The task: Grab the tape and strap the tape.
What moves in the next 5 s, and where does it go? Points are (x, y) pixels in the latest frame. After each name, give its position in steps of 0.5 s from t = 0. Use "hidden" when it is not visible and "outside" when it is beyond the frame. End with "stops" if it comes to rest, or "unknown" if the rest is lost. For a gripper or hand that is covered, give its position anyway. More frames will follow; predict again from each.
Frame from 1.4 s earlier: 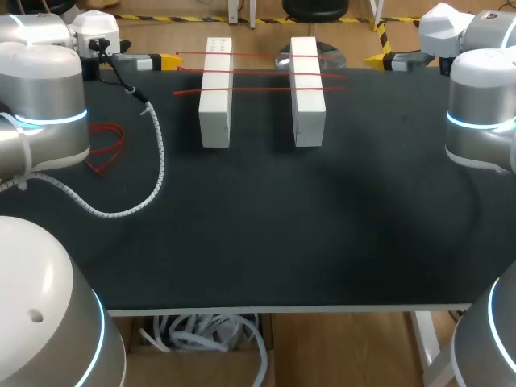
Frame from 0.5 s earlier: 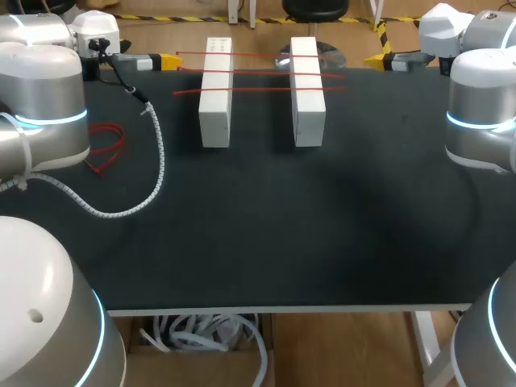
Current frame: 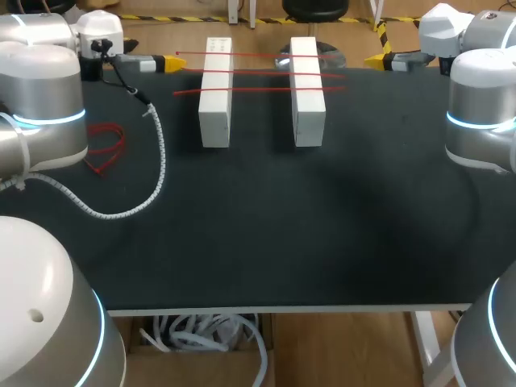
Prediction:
robot's left gripper: (158, 52) (154, 71) (164, 77) (173, 77) (175, 77) (172, 82) (172, 93) stops

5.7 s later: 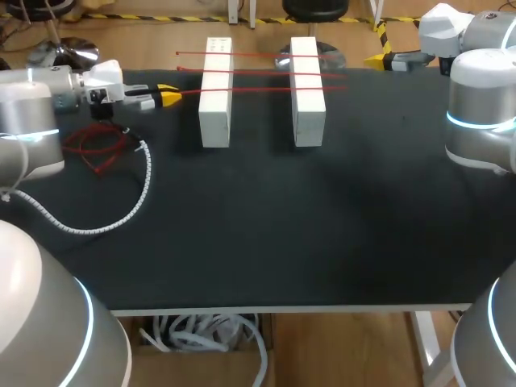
red zip tie: (260, 90) (258, 83) (255, 81) hidden hidden hidden (318, 8) (333, 5) (338, 5) (333, 7) (330, 8)
robot's left gripper: (173, 93) (174, 93) (172, 79) (171, 33) outside outside outside outside outside outside outside

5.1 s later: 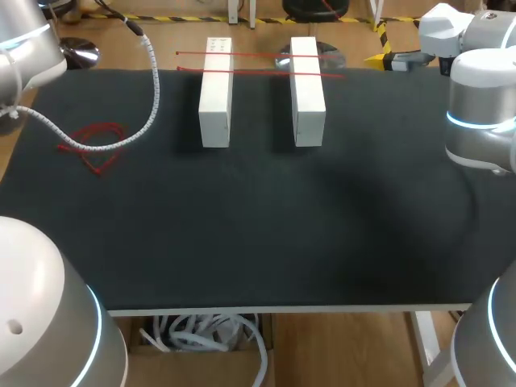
robot's right gripper: (392, 42) (397, 32) (388, 22) (359, 17) (345, 19) (352, 13) (357, 9) (349, 4) (349, 15) (341, 12) (338, 14)

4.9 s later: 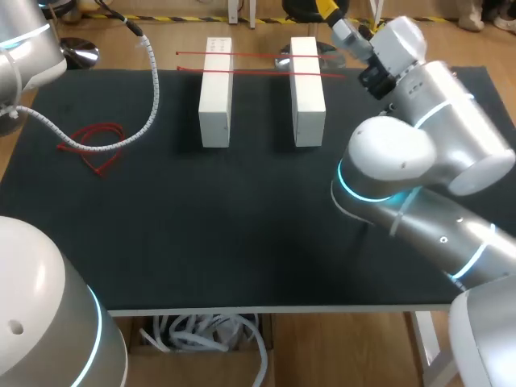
robot's right gripper: (341, 13) (330, 25) (340, 16) (338, 9) (337, 42) (325, 26) (340, 34) (347, 26) (354, 26) (363, 9) (353, 15)

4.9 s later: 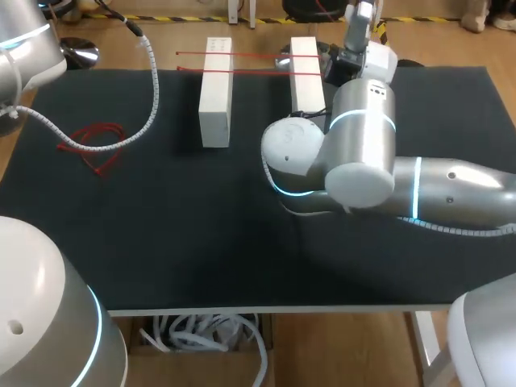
red zip tie: (322, 8) (319, 8) (319, 8) (327, 6) (335, 3) (343, 1) (344, 2) (345, 4) (344, 5) (340, 6) (332, 6)

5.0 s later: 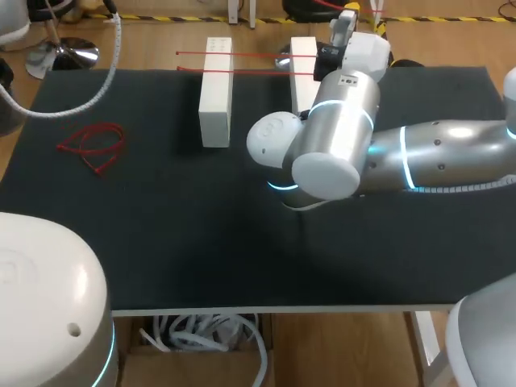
red zip tie: (332, 6) (297, 15) (282, 21) (278, 26) (269, 34) (268, 34) (265, 35) (264, 36) stops
robot's right gripper: (354, 11) (352, 13) (351, 15) (347, 15) (344, 17) (345, 17) (343, 15) (340, 18) (341, 19) (344, 14) (344, 11)

